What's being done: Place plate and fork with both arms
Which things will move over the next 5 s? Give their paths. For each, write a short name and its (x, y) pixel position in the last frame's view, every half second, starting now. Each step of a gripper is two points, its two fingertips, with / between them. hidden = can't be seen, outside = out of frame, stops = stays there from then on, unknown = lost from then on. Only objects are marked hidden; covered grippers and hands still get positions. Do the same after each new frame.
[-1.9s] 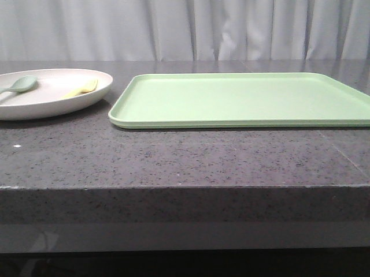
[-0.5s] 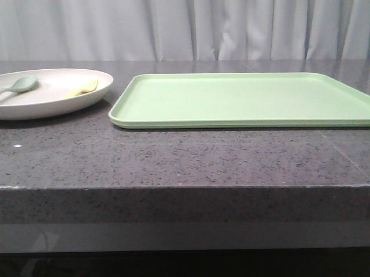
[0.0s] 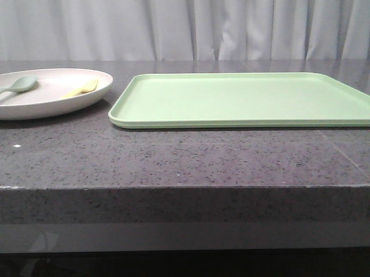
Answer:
pale pink plate: (46, 93) (46, 93) (46, 93) (46, 93) (46, 93) (46, 93) (46, 93) (47, 93) (48, 93) (53, 70) (99, 42)
yellow fork: (80, 89) (80, 89) (80, 89) (80, 89) (80, 89) (80, 89) (80, 89) (81, 89) (82, 89) (90, 70) (139, 43)
grey-green spoon: (17, 86) (17, 86) (17, 86) (17, 86) (17, 86) (17, 86) (17, 86) (18, 86) (19, 85) (22, 63) (69, 34)
robot's left gripper: outside outside outside outside outside outside outside outside outside outside (29, 38)/(31, 37)

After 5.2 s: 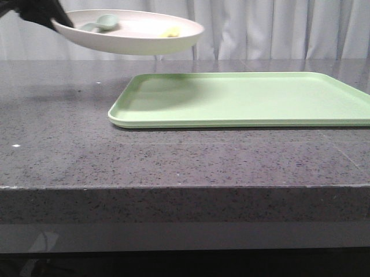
pale pink plate: (128, 32) (184, 28) (219, 73) (229, 87) stops
yellow fork: (169, 33) (218, 28) (249, 77) (257, 89) stops
grey-green spoon: (99, 24) (149, 22) (181, 69) (190, 83) stops
robot's left gripper: (59, 35)/(61, 34) (124, 29)/(126, 28) (155, 78)/(157, 77) (168, 97)/(172, 93) (156, 93)/(176, 82) outside outside outside stops
robot's right gripper: outside outside outside outside outside outside outside outside outside outside (308, 12)/(326, 13)

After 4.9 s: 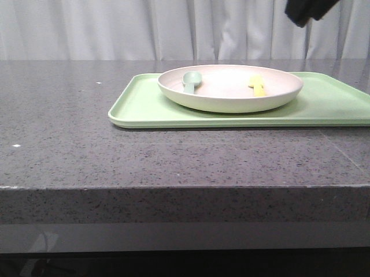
yellow fork: (258, 89) (258, 89) (258, 89) (258, 89) (258, 89) (255, 89) (266, 69) (299, 58) (334, 57) (330, 71) (326, 85)
robot's right gripper: (319, 12)/(337, 13) (273, 43)/(291, 44) (261, 70)/(285, 72) (259, 77)/(282, 79) (256, 81)/(279, 84) (258, 86)/(269, 88) (263, 78)/(273, 79) (307, 33)/(318, 34) (330, 54)/(340, 55) (320, 90)/(330, 91) (321, 75)/(336, 77)

